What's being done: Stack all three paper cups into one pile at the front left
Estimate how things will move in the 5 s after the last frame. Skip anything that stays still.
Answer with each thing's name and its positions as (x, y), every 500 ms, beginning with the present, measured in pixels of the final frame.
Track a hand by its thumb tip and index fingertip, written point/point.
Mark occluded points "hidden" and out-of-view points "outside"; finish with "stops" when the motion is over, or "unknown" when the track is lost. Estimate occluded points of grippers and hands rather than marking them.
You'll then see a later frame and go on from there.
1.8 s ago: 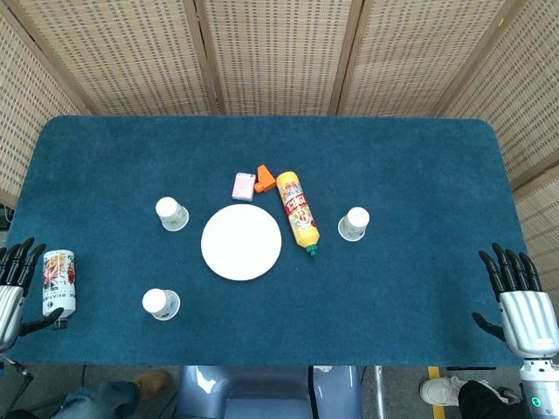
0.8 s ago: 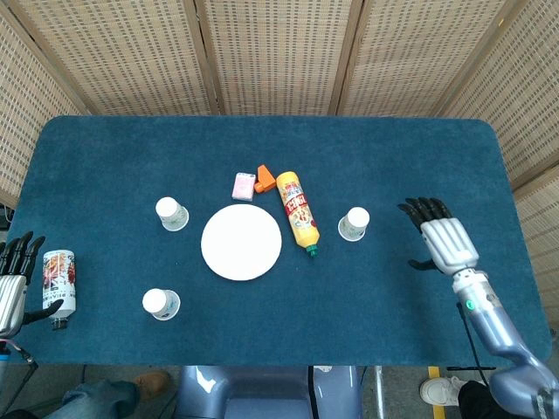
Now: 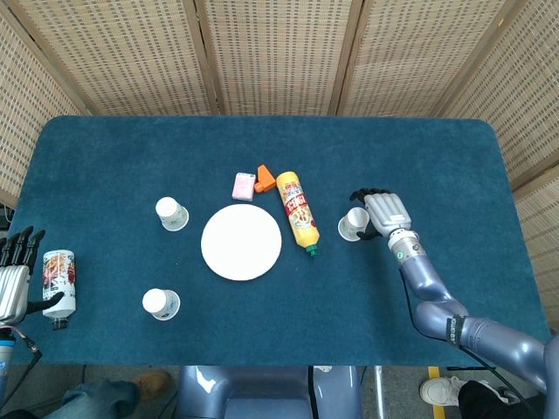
white paper cup: (354, 224) (349, 224) (309, 260) (274, 291) (261, 299) (261, 299) (261, 299) (261, 299) (261, 299) (261, 296) (227, 285)
left robot hand: (63, 293)/(45, 230) (63, 293)/(45, 231) (62, 294)/(44, 232) (62, 295)/(44, 232) (63, 295)/(45, 232) (94, 291)/(90, 230) (164, 292)/(190, 245) (222, 302)/(263, 273) (245, 306)/(283, 283) (249, 306)/(284, 286) (214, 296)/(244, 272)
right robot hand: (357, 234)/(350, 198) (354, 232)/(349, 206) (317, 269)/(303, 243) (285, 300)/(259, 273) (285, 305)/(241, 268) (359, 272)/(324, 225) (448, 265)/(440, 210) (470, 287)/(482, 226) (476, 285)/(489, 224) (476, 286)/(489, 224) (469, 289)/(480, 227)

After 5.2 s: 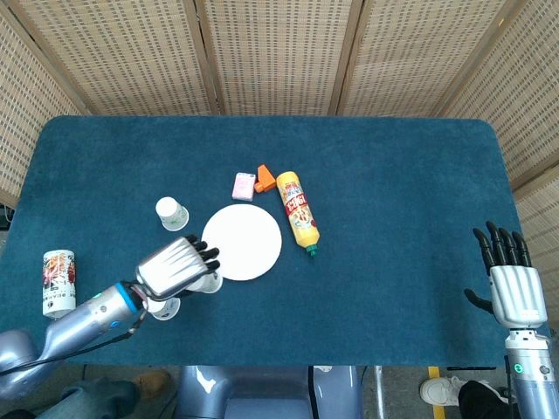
white paper cup: (204, 279) (145, 302) (153, 299) (158, 305) stops
white paper cup: (172, 214) (172, 214) (172, 214) (172, 214) (172, 214) (172, 214) (172, 214) (172, 214) (174, 213) (170, 221) (156, 277)
left robot hand: (191, 292)/(219, 264) (134, 316)/(160, 285) (142, 311)/(168, 281) (139, 312)/(174, 277) (142, 280)/(178, 229) (152, 228)/(172, 177) (162, 222)/(177, 184) (165, 222)/(175, 190) (168, 221)/(173, 196) (162, 232)/(170, 205) (141, 290)/(161, 260)

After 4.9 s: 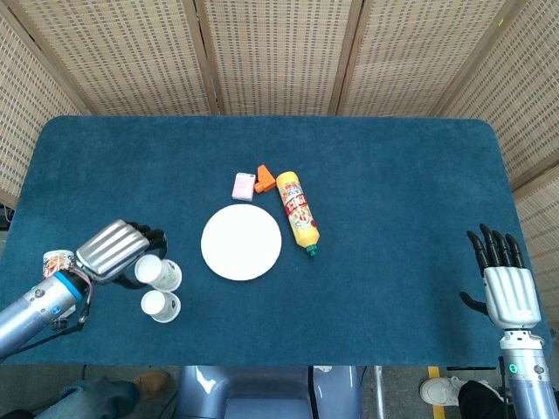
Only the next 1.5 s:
white paper cup: (158, 272) (147, 297) (147, 298) (159, 306)
left robot hand: (143, 285)/(162, 256) (132, 308)/(153, 279) (133, 309)/(153, 280) (134, 314)/(174, 258)

